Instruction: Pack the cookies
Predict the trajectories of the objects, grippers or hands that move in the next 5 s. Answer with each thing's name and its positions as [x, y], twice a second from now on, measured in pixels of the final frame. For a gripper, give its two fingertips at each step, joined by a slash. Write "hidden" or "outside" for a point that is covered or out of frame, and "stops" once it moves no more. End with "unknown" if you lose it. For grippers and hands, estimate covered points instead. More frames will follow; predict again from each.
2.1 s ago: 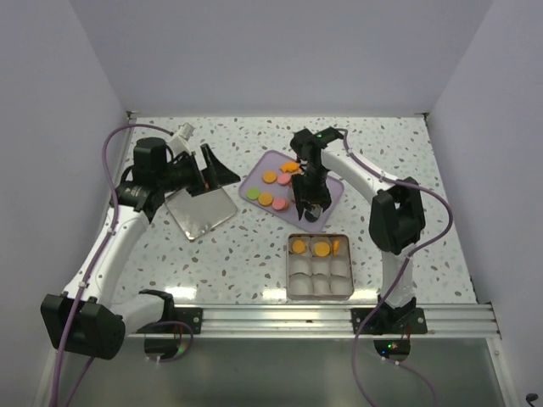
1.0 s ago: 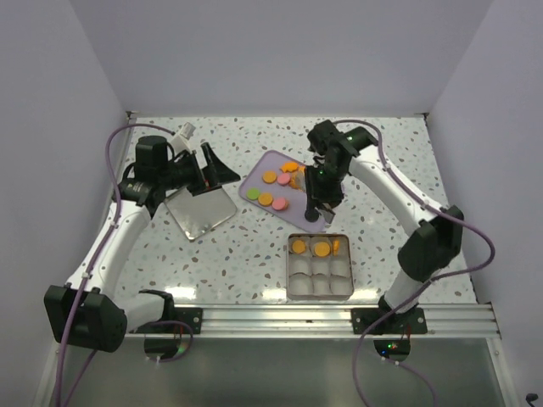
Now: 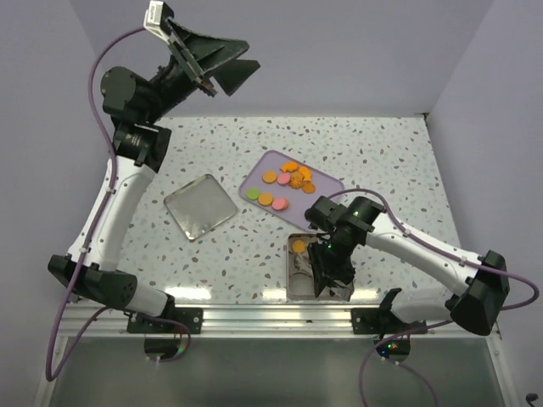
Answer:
metal tongs: [322, 276] [314, 272] [305, 260] [298, 249] [289, 223] [295, 204] [303, 208] [302, 211] [296, 206] [295, 210] [296, 213]
golden textured cookie: [300, 260] [296, 270] stops
pink round cookie: [279, 203] [279, 203] [279, 203] [279, 203] [279, 203] [279, 203] [279, 203] [278, 201] [272, 196] stops
robot's left gripper: [257, 62]/[246, 42] [251, 37]/[222, 10] [242, 27]/outside [238, 26]/outside [239, 82]/[217, 58] [236, 162]/[236, 144] [234, 173]/[238, 157] [233, 175]/[239, 160] [233, 178]/[239, 164] [232, 181]/[239, 167] [231, 183]/[238, 170]
robot's right gripper: [317, 294]/[330, 294] [309, 288]/[324, 285] [300, 277]/[315, 274] [294, 265]/[308, 262] [281, 237]/[295, 235] [295, 211]/[309, 211] [300, 229]/[313, 229] [298, 229]/[311, 229] [290, 221]/[302, 221] [289, 224]/[299, 224] [291, 230]/[297, 231]

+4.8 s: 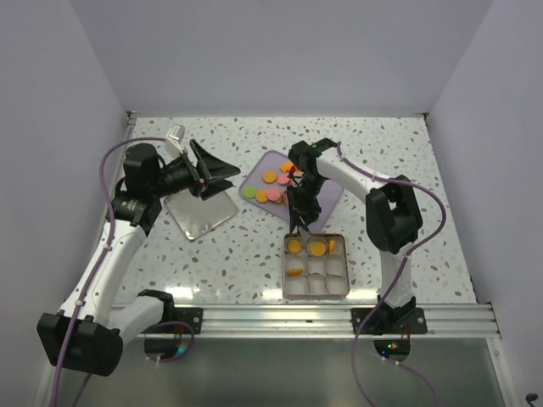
metal tongs: [296, 214] [297, 211] [298, 209] [294, 210] [291, 211] [293, 212] [307, 198] [348, 254] [351, 274] [350, 291] [341, 278]
orange swirl cookie: [282, 198] [279, 196] [277, 198] [276, 198] [275, 198] [278, 192] [288, 168] [325, 215] [328, 237] [322, 259] [315, 268]
robot's left gripper: [232, 182]/[239, 169] [231, 184]/[238, 171] [230, 186]/[237, 173] [230, 187]/[237, 174] [229, 186]/[236, 174] [228, 186]/[235, 173] [228, 188]/[235, 176] [228, 187]/[235, 176] [225, 191]/[234, 180] [218, 194]/[229, 183] [222, 195]/[232, 183]
robot's right gripper: [292, 232]/[297, 232] [291, 226]/[296, 227] [292, 227]/[304, 228] [287, 227]/[300, 229] [281, 222]/[293, 224] [287, 230]/[294, 231] [299, 212]/[305, 212] [341, 274]/[348, 274] [344, 292]/[350, 293] [345, 311]/[352, 311] [336, 299]/[347, 298]

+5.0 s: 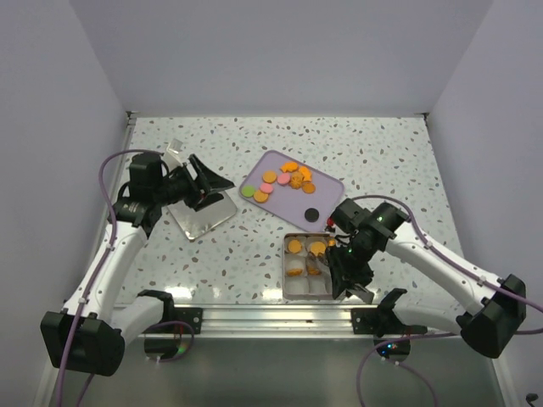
metal tongs: [340, 277] [324, 237] [321, 225] [320, 224] [321, 224] [324, 221] [325, 225] [325, 226] [330, 215] [347, 243] [356, 271]
black sandwich cookie: [311, 215] [311, 215] hidden hidden hidden hidden hidden hidden [316, 189] [328, 217] [335, 243]
robot's right gripper: [334, 297]/[346, 295] [318, 254]/[330, 253] [317, 238]/[334, 235] [318, 242]/[334, 237] [320, 241]/[335, 237] [323, 235]/[339, 231] [324, 240]/[338, 237] [324, 241]/[336, 238] [322, 225]/[333, 223] [341, 260]/[352, 260] [348, 288]/[358, 288]

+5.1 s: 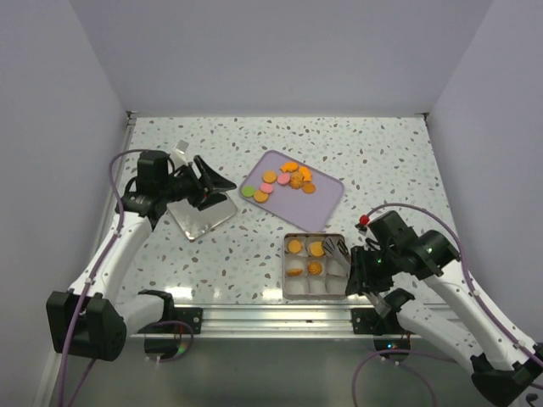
metal tongs: [356, 276] [357, 285] [358, 277] [350, 248] [328, 211] [316, 189] [313, 190] [310, 192] [306, 190] [306, 204] [305, 202]
square cookie tin with paper cups: [316, 266] [316, 266] [316, 266] [316, 266] [316, 266] [310, 264] [295, 256] [279, 249] stops
golden textured cookie: [294, 271] [294, 271] [294, 271] [294, 271] [294, 271] [289, 269] [274, 262] [259, 256] stops
orange swirl cookie: [315, 267] [315, 267] [315, 267] [315, 267] [315, 267] [309, 264] [294, 257] [279, 250] stops
black sandwich cookie: [333, 247] [330, 257] [332, 264] [337, 265] [337, 265] [331, 262] [314, 254] [298, 246] stops
robot's left gripper: [226, 196]/[235, 185] [218, 190]/[227, 177] [217, 190]/[227, 177] [237, 220]/[248, 215] [262, 243]/[276, 242] [277, 241]/[288, 242] [277, 238]/[281, 238] [240, 230]/[253, 230] stops
robot's right gripper: [347, 292]/[357, 293] [347, 301]/[358, 303] [345, 301]/[359, 305] [338, 255]/[355, 260] [312, 222]/[327, 223] [320, 198]/[334, 200] [319, 199]/[332, 201] [305, 208]/[317, 210] [299, 201]/[310, 203] [303, 221]/[314, 222] [300, 218]/[312, 220]

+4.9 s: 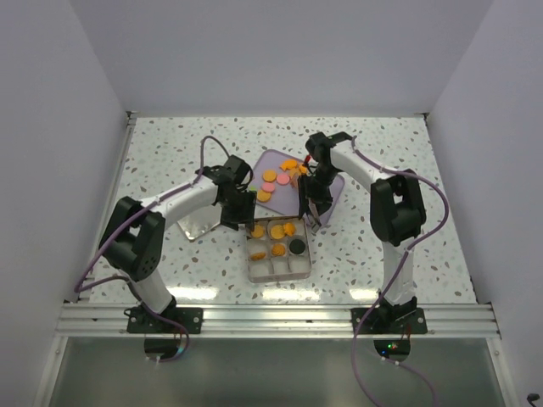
metal tongs: [305, 202] [305, 202] [306, 198] [300, 227] [303, 276] [295, 290] [288, 287] [283, 254] [285, 199] [278, 197] [275, 196]
orange chocolate chip cookie: [296, 179] [296, 179] [296, 174] [280, 197] [272, 244] [262, 260] [255, 270] stops
robot's left gripper: [238, 228]/[253, 229] [238, 227]/[252, 227] [236, 223]/[251, 223] [220, 199]/[239, 196] [212, 172]/[230, 168] [212, 174]/[229, 169] [207, 174]/[224, 169] [206, 173]/[223, 168] [207, 170]/[224, 165] [207, 181]/[224, 176] [206, 184]/[222, 180]
robot's right gripper: [301, 218]/[312, 220] [301, 216]/[307, 218] [302, 212]/[308, 213] [296, 246]/[302, 246] [303, 297]/[309, 295] [295, 311]/[301, 308] [289, 309]/[299, 305] [284, 263]/[293, 260] [282, 220]/[294, 218] [276, 214]/[288, 212] [274, 214]/[286, 212]

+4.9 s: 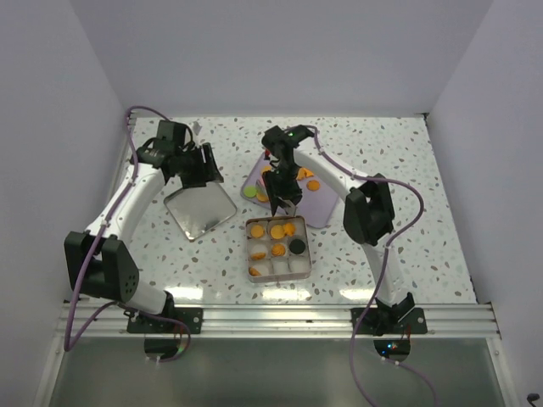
metal tongs: [276, 197] [273, 190] [271, 189] [280, 185] [322, 171] [325, 189] [326, 219] [330, 256] [333, 258] [330, 241] [322, 195]
pink round cookie: [263, 185] [258, 179] [258, 178] hidden hidden [310, 178] [301, 203] [299, 239] [301, 254] [299, 267] [299, 267]
robot's right gripper: [274, 214]/[286, 213] [272, 206]/[284, 205] [265, 209]/[277, 207] [277, 203]/[289, 202] [319, 180]/[331, 181] [318, 205]/[328, 206] [321, 231]/[331, 233] [328, 279]/[340, 279] [329, 284]/[341, 284] [322, 258]/[333, 258] [315, 206]/[329, 207]

